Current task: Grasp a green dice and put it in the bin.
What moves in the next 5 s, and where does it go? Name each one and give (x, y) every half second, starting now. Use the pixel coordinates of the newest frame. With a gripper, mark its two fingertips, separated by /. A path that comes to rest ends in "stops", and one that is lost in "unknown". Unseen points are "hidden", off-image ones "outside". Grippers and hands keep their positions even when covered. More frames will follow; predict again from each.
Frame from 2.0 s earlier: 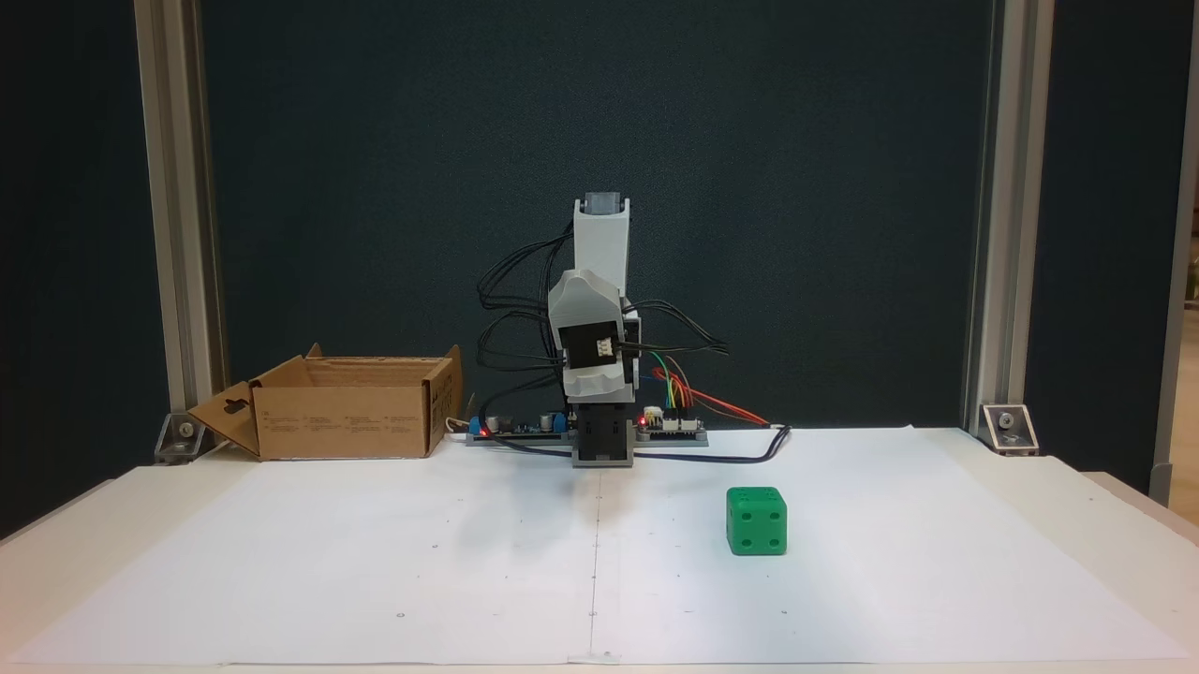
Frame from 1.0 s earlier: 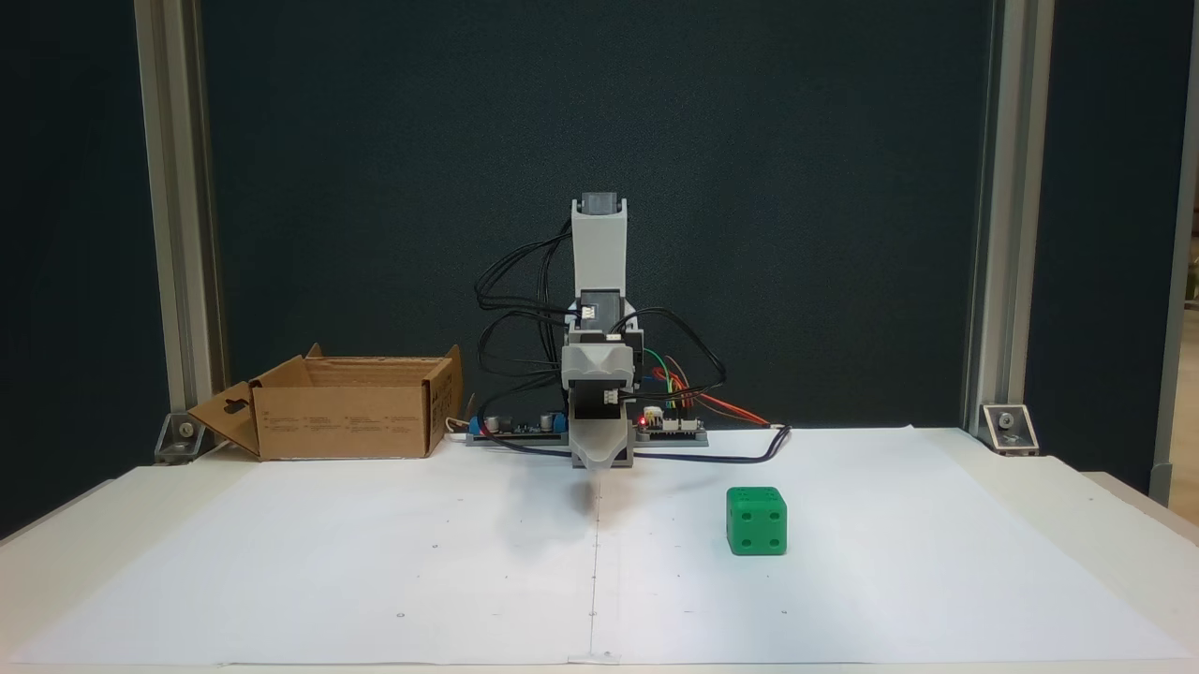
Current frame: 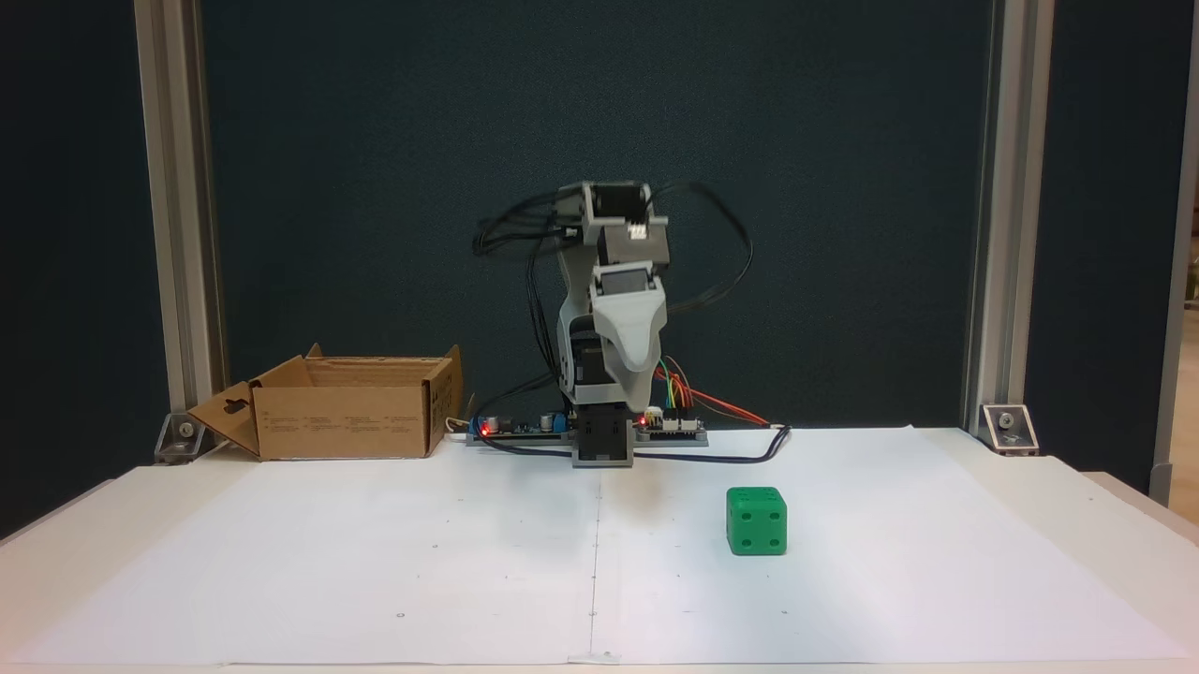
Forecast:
gripper: (644, 383)/(646, 410) (701, 371)/(692, 362) (748, 384)/(739, 375) (747, 385)/(744, 379) (769, 428)/(762, 414) (784, 461)/(775, 444) (782, 480)/(775, 460) (781, 535)/(775, 503) (762, 551)/(759, 515) (753, 561)/(751, 523) (753, 562)/(753, 536)

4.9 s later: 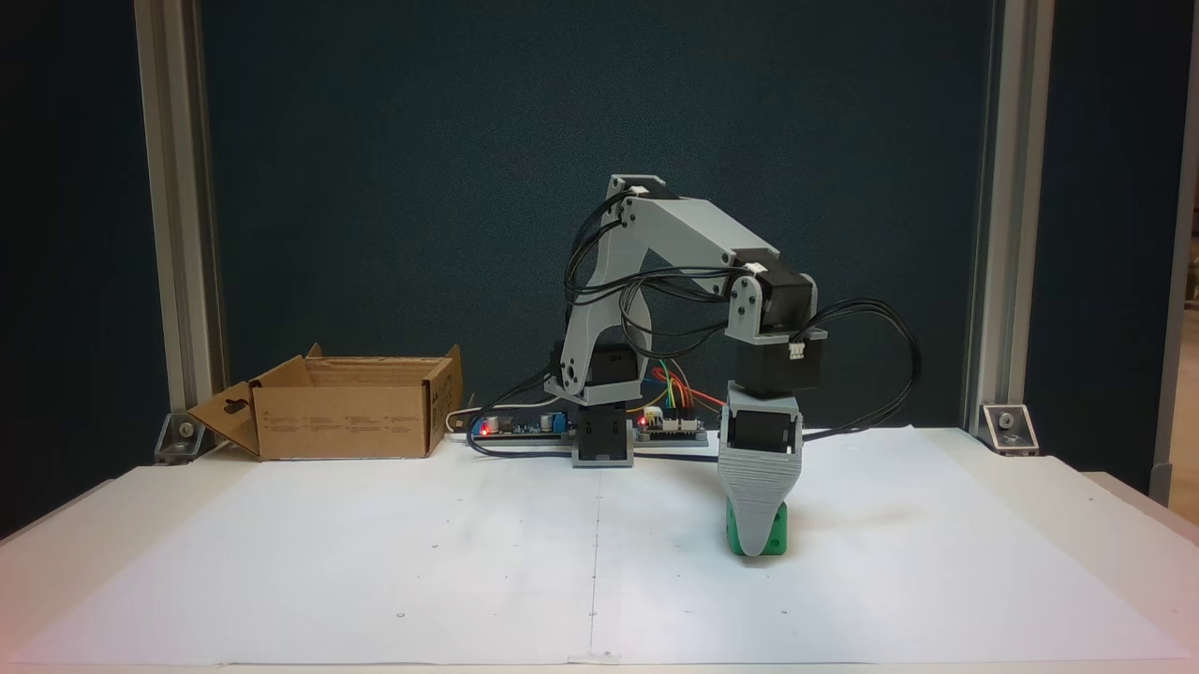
green dice: (757, 520) (753, 520) (779, 363) (644, 307) (416, 266) (392, 306) (378, 341) (352, 370) hidden hidden hidden
gripper: (753, 564)/(753, 534) (749, 557)/(750, 539) (778, 403)/(777, 398) (676, 348)/(692, 350) (354, 274)/(391, 288) (360, 287)/(389, 294) (368, 399)/(396, 403) (317, 382)/(345, 392) (266, 325)/(317, 355) (239, 109)/(290, 189) (604, 93)/(614, 186)

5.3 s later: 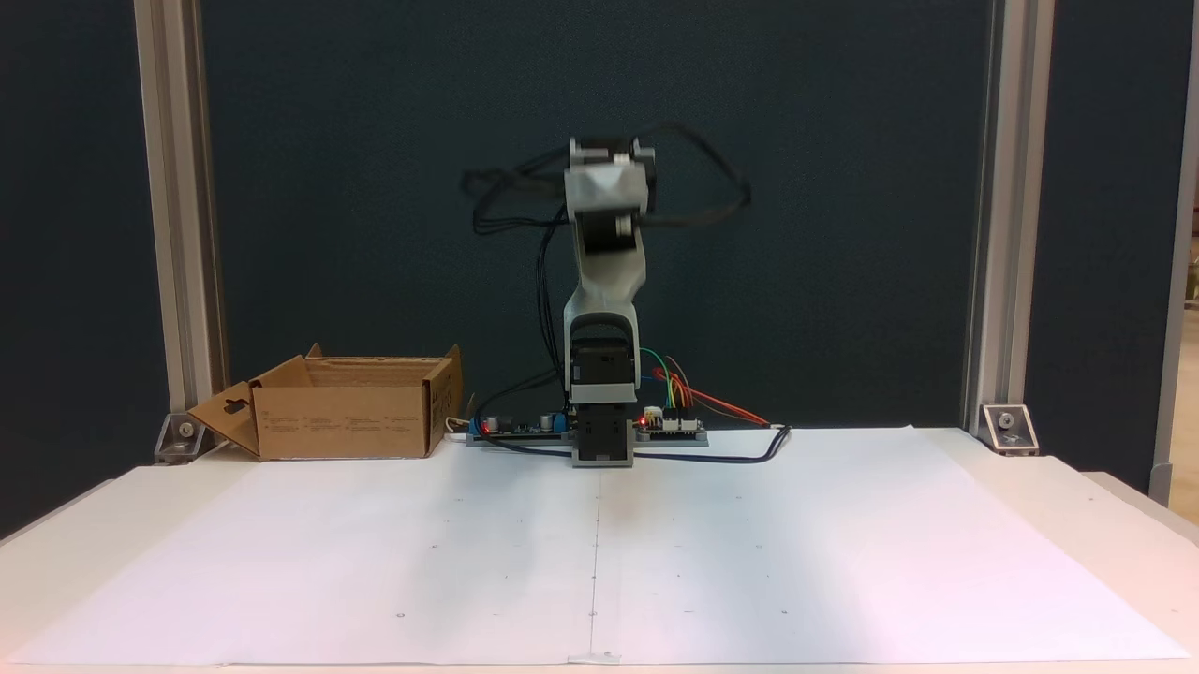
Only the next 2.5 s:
gripper: (613, 200)/(622, 280) (613, 355)/(621, 421) (609, 338)/(619, 413) (606, 251)/(617, 328) (594, 256)/(603, 333) (592, 256)/(601, 333)

